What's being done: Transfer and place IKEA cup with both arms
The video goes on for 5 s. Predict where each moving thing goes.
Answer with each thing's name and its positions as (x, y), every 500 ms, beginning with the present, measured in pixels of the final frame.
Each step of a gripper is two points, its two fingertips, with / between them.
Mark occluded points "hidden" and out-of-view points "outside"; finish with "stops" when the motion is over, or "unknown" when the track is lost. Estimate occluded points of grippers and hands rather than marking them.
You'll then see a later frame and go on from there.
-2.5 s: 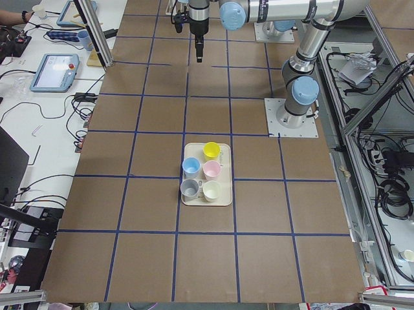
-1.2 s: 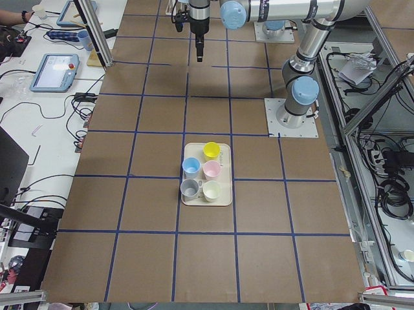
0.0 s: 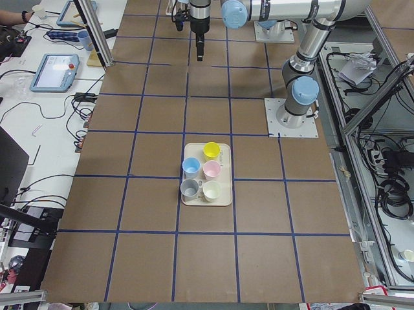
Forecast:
robot's left gripper: (200, 61)/(199, 49) (200, 62)/(199, 49) (199, 61)/(199, 49) (199, 60)/(198, 47) (199, 62)/(198, 49) (199, 61)/(199, 48) (197, 60)/(197, 46) (195, 56)/(194, 40) (193, 43)/(190, 23) (190, 32)/(186, 9) (190, 17)/outside

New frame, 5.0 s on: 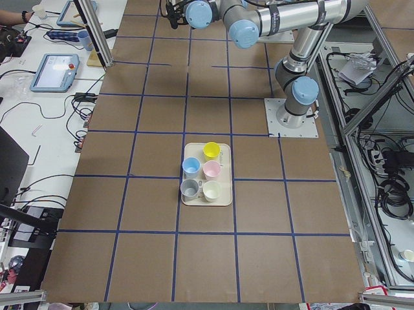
robot's left gripper: (190, 17)/outside (187, 3)/outside outside outside outside outside outside outside outside outside (189, 1)/outside

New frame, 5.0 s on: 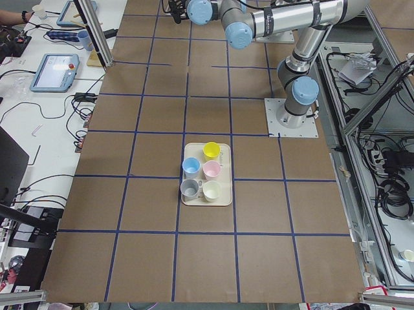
light blue cup: hidden (195, 42) (199, 80) (196, 106) (192, 127) (187, 147) (188, 148) stops
robot's left gripper: outside (191, 35)/(190, 35) (199, 78)/(199, 77) (197, 112)/(197, 112) (190, 136)/(190, 135) (191, 145)/(191, 144) (191, 147)/(191, 146) (193, 149)/(195, 142) (193, 143)/(197, 128) (190, 118)/(194, 102) (187, 77)/(191, 63)

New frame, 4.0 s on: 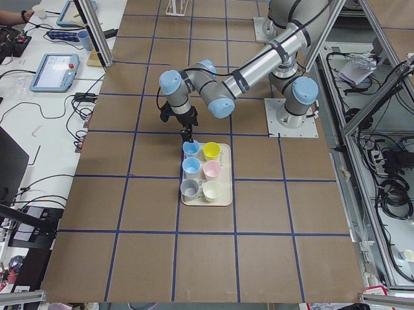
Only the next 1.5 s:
robot's left gripper: (193, 143)/(197, 127) (190, 116)/(193, 101) (187, 76)/(191, 62) (199, 57)/(201, 44)

